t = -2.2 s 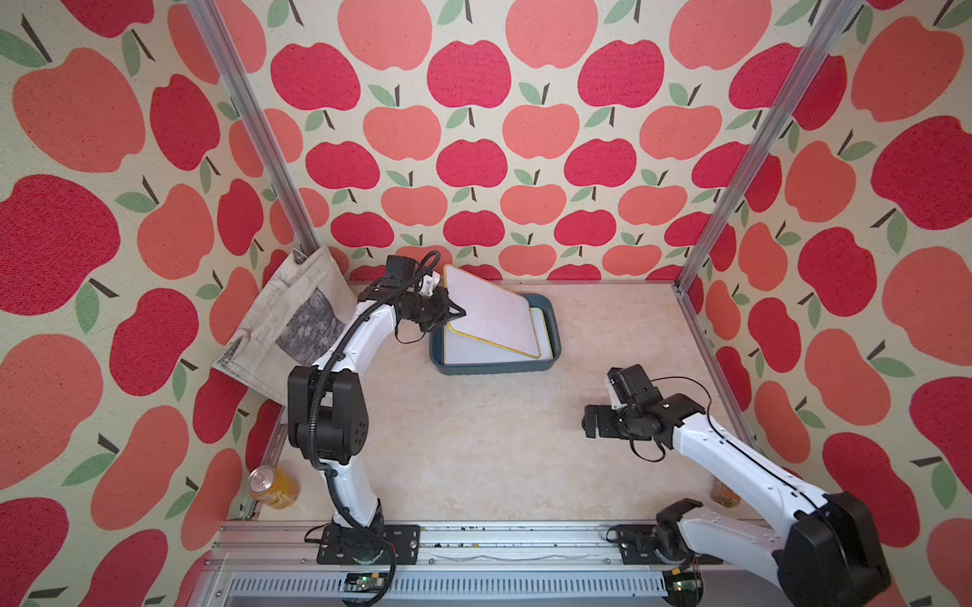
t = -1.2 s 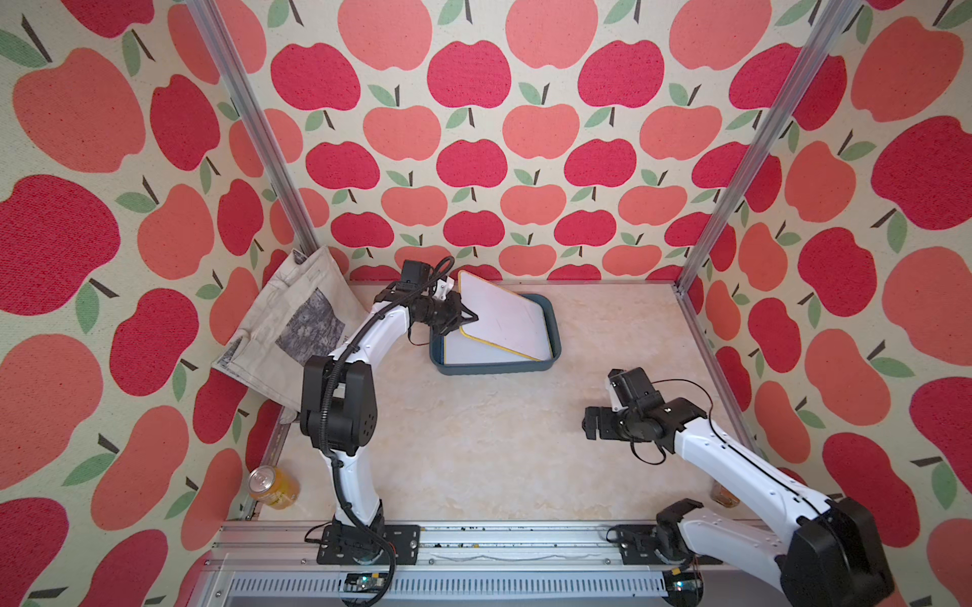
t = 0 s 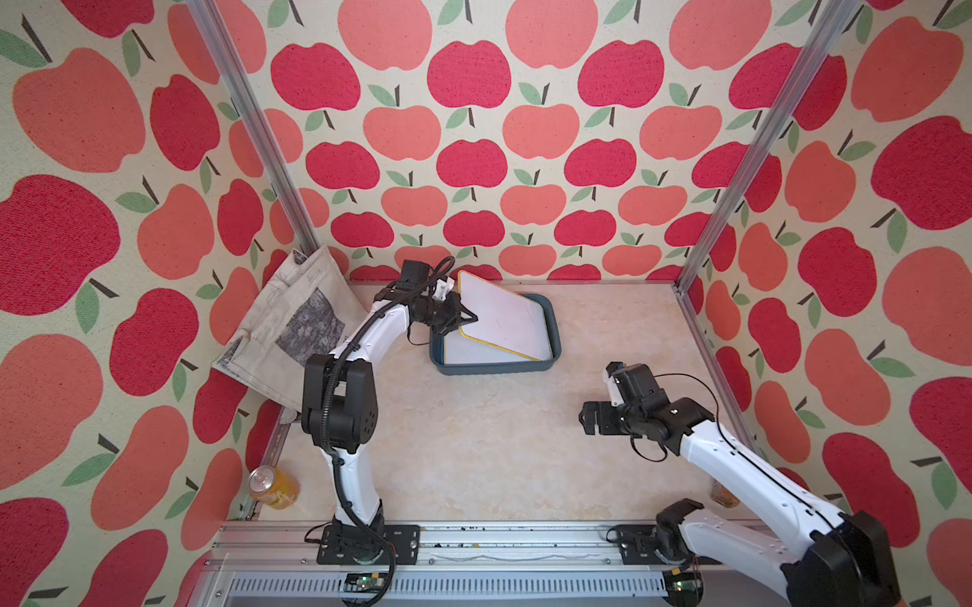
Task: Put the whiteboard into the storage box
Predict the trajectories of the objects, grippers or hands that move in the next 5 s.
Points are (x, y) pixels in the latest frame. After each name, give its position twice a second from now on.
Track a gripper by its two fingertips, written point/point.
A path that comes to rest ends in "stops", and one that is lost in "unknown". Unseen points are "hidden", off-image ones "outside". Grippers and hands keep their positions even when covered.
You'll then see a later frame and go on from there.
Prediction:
yellow-edged whiteboard: (503, 317) (501, 325) (501, 323) (501, 323) (501, 324) (501, 329) (501, 328) (501, 332) stops
robot's left gripper: (476, 320)/(477, 320) (469, 334)/(473, 330) (470, 330)/(475, 327) (466, 332)/(471, 328) (462, 330)/(468, 326) (462, 342)/(468, 338) (456, 338)/(463, 334) (454, 345)/(462, 341) (454, 353)/(462, 350) (452, 358)/(460, 355) (451, 360)/(460, 357)

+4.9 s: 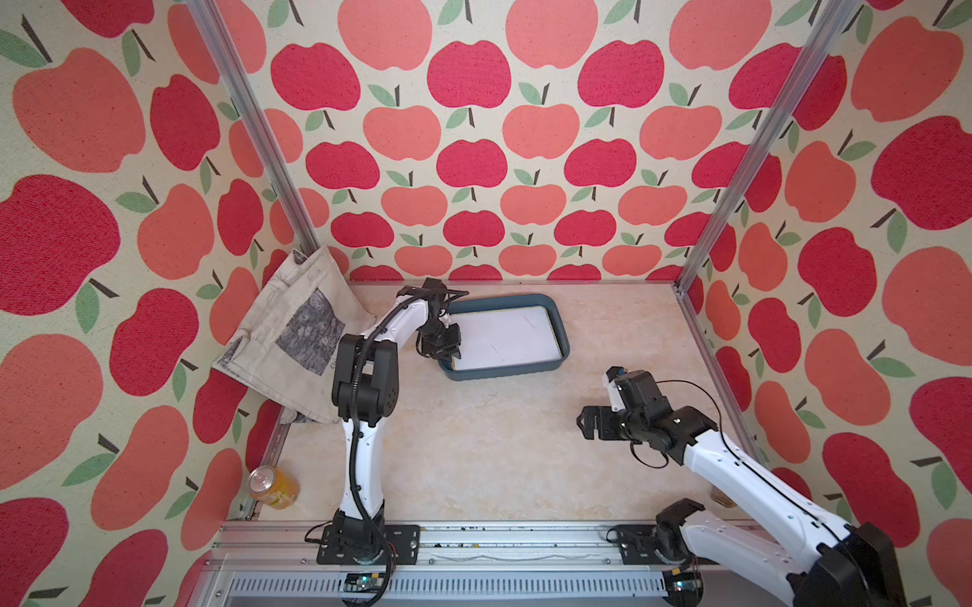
robot's left gripper: (451, 359)/(460, 357) (451, 362)/(459, 361) (446, 360)/(454, 361) (446, 359)/(454, 362) (438, 357)/(447, 360) (438, 358)/(447, 361) (426, 350)/(442, 353) (394, 344)/(416, 344) (369, 352)/(406, 346) (347, 367)/(385, 357) (345, 362)/(383, 354)
robot's right gripper: (578, 421)/(615, 422) (578, 422)/(614, 423) (578, 419)/(615, 419) (579, 418)/(616, 418) (580, 419)/(618, 420) (581, 413)/(619, 413) (578, 391)/(615, 384) (591, 364)/(630, 357) (609, 359)/(648, 356) (617, 354)/(657, 353) (622, 358)/(661, 357)

